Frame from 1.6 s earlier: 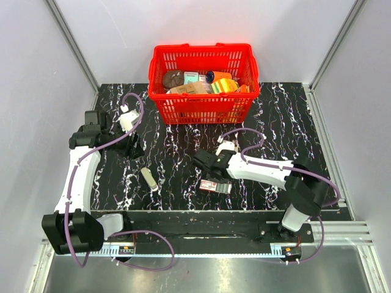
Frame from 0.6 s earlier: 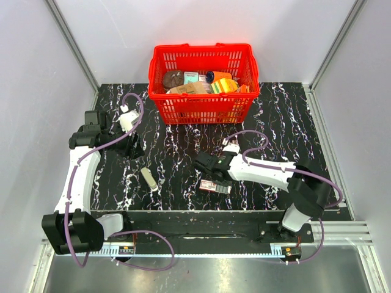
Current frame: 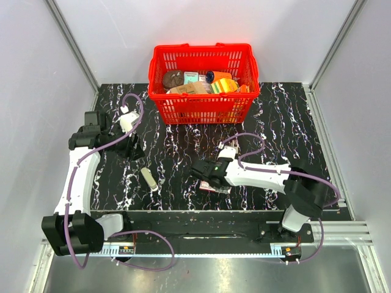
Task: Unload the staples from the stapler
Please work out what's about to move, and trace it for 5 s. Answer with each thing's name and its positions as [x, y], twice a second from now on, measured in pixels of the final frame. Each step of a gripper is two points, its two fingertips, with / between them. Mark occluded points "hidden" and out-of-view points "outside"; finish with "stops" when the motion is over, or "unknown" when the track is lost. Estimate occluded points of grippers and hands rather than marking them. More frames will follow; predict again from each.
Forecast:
left gripper: [133, 160]/[144, 155] [133, 162]/[145, 157] [133, 164]/[145, 159] [133, 164]/[145, 159] [133, 165]/[145, 160] [133, 166]/[145, 161] [133, 166]/[145, 161] [133, 166]/[145, 161] [134, 167]/[145, 163] [141, 169]/[151, 166] [148, 170]/[157, 168]
right gripper: [221, 187]/[223, 185] [220, 189]/[222, 186] [219, 190]/[222, 186] [219, 190]/[222, 186] [219, 190]/[221, 186] [219, 190]/[221, 186] [219, 190]/[221, 186] [217, 191]/[220, 187] [202, 186]/[205, 182] [193, 180]/[198, 176] [190, 176]/[195, 172]

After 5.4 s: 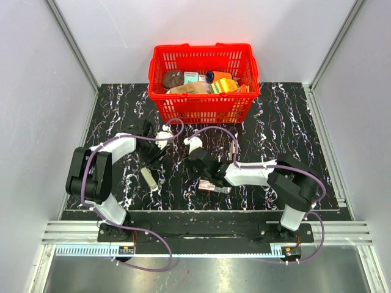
left gripper: [152, 168]/[161, 165] [156, 171]/[166, 167] [150, 166]/[160, 162] [142, 160]/[152, 157] [136, 157]/[146, 154] [135, 157]/[145, 154] stops
right gripper: [191, 178]/[197, 175] [193, 181]/[198, 177] [184, 181]/[186, 176] [174, 181]/[172, 175] [167, 182]/[163, 175] [169, 185]/[164, 176] [170, 187]/[164, 178] [169, 193]/[160, 180] [167, 190]/[159, 180] [167, 185]/[164, 181] [184, 188]/[181, 184]

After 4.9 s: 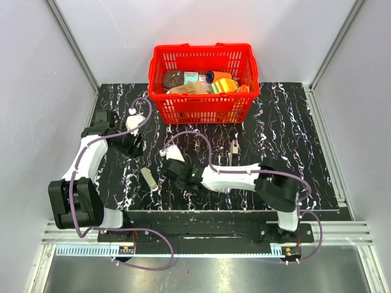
left gripper: [133, 158]/[143, 155] [134, 161]/[144, 158] [134, 161]/[144, 158] [134, 161]/[144, 158] [134, 161]/[144, 158] [134, 161]/[144, 158] [134, 161]/[144, 158] [134, 161]/[144, 158] [134, 161]/[144, 158] [134, 162]/[144, 159] [142, 163]/[152, 160]
right gripper: [178, 187]/[175, 183] [209, 195]/[207, 190] [214, 194]/[214, 190] [219, 194]/[221, 189] [222, 193]/[223, 189] [223, 193]/[224, 189] [223, 193]/[225, 189] [224, 193]/[225, 189] [224, 193]/[225, 189] [224, 193]/[225, 189] [227, 188]/[229, 183]

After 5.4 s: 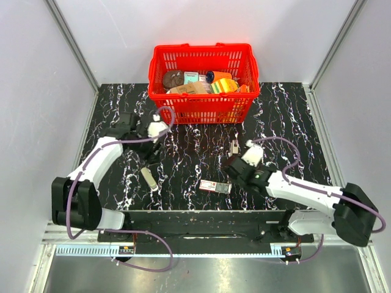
red and white staple box: [215, 187] [215, 187] [215, 187] [214, 187] [214, 187] [214, 187] [213, 187] [213, 187] [210, 185] [207, 185] [205, 184]
left gripper: [150, 164]/[160, 161] [171, 172]/[182, 168] [179, 177]/[193, 173] [182, 179]/[196, 174] [184, 180]/[197, 175] [186, 181]/[199, 176] stops
right gripper: [232, 183]/[233, 178] [235, 185]/[237, 182] [231, 188]/[233, 184] [230, 190]/[232, 186] [229, 191]/[231, 187] [229, 192]/[230, 189] [228, 192]/[230, 189] [227, 191]/[228, 188] [222, 188]/[224, 186] [218, 185]/[219, 183] [215, 184]/[216, 181]

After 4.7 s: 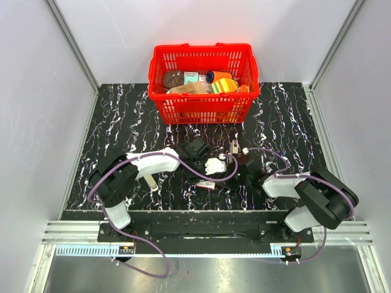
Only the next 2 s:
left gripper: [189, 183]/[202, 178] [188, 183]/[201, 178] [189, 183]/[202, 177] [186, 178]/[199, 171] [183, 173]/[197, 165]

